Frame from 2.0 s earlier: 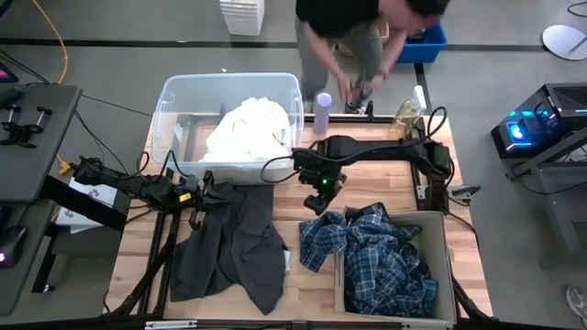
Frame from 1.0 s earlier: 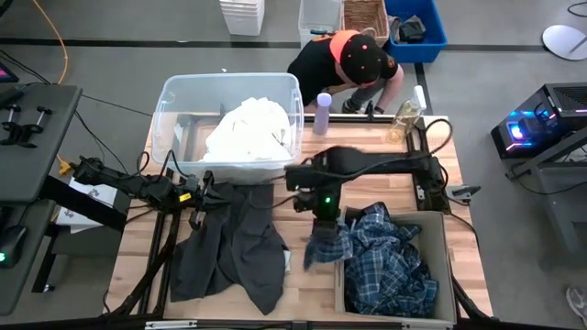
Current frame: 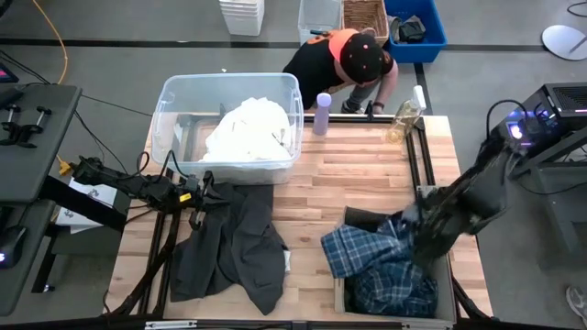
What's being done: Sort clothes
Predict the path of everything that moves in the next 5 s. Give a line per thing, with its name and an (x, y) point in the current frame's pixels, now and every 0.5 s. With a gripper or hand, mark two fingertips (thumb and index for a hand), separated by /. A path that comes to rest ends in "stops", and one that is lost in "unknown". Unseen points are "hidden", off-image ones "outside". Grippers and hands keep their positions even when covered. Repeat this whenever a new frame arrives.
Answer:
blue plaid shirt: (383, 261) (387, 273) (382, 271) (388, 269) stops
dark gray garment: (234, 247) (234, 247) (234, 247) (234, 247) (234, 247) (234, 247) (234, 247) (235, 247) (243, 245) (271, 234) (324, 205)
robot's right gripper: (417, 251)/(417, 251) (386, 273)/(386, 273) (383, 271)/(384, 271) (401, 260)/(409, 255) (333, 210)/(342, 204) (249, 232)/(253, 220) (245, 247)/(244, 229) (246, 241)/(242, 222) (270, 236)/(269, 230) (283, 218)/(282, 216) (343, 186)/(342, 184)

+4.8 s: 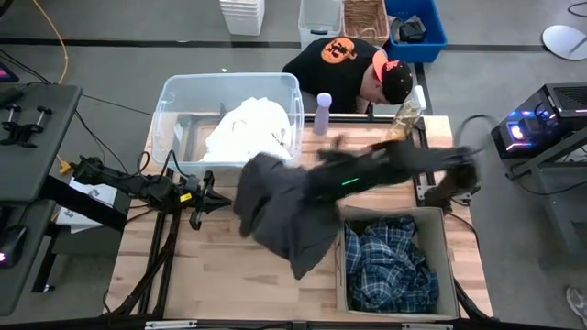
blue plaid shirt: (388, 267) (388, 267) (388, 267) (388, 267) hidden (378, 266) (378, 266) (378, 266) (378, 266) (376, 272) (374, 280)
dark gray garment: (290, 211) (374, 197) (409, 234) (417, 257) (389, 257) (375, 256) (377, 256) (378, 256) (378, 256) (372, 263) (364, 272)
gray fabric bin: (396, 262) (396, 262) (396, 262) (395, 261) (388, 257) (381, 252) (381, 253) (381, 253) (381, 253) (376, 261) (369, 272)
robot's right gripper: (302, 200)/(302, 198) (423, 178)/(421, 175) (448, 214)/(447, 213) (450, 256)/(450, 254) (374, 238)/(375, 237) (365, 236)/(366, 236) (365, 240)/(371, 235) (373, 235)/(375, 217) (368, 177)/(368, 176) (378, 204)/(378, 204) (332, 213)/(332, 213)

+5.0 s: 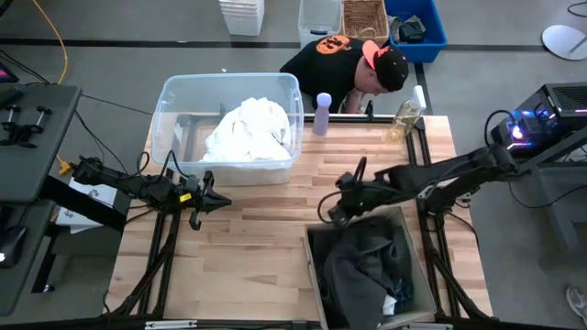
robot's right gripper: (332, 213)/(332, 213) (386, 205)/(386, 205) (385, 192)/(385, 192) (393, 197)/(393, 197) (398, 217)/(398, 217) (404, 231)/(404, 231) (375, 200)/(375, 200) (315, 172)/(315, 172) (353, 188)/(353, 188) (352, 181)/(352, 181) (357, 178)/(357, 178)

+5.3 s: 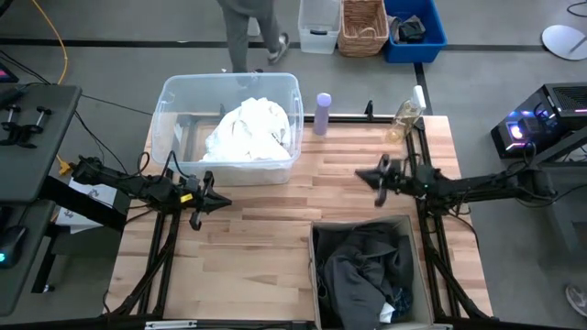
hand on the left: outside outside outside outside outside outside outside outside outside (0, 262)/(11, 256) (0, 234)/(10, 227)
robot's right gripper: (354, 170)/(354, 170) (354, 208)/(354, 208) (353, 188)/(353, 188) (363, 185)/(363, 185) (370, 177)/(370, 177) stops

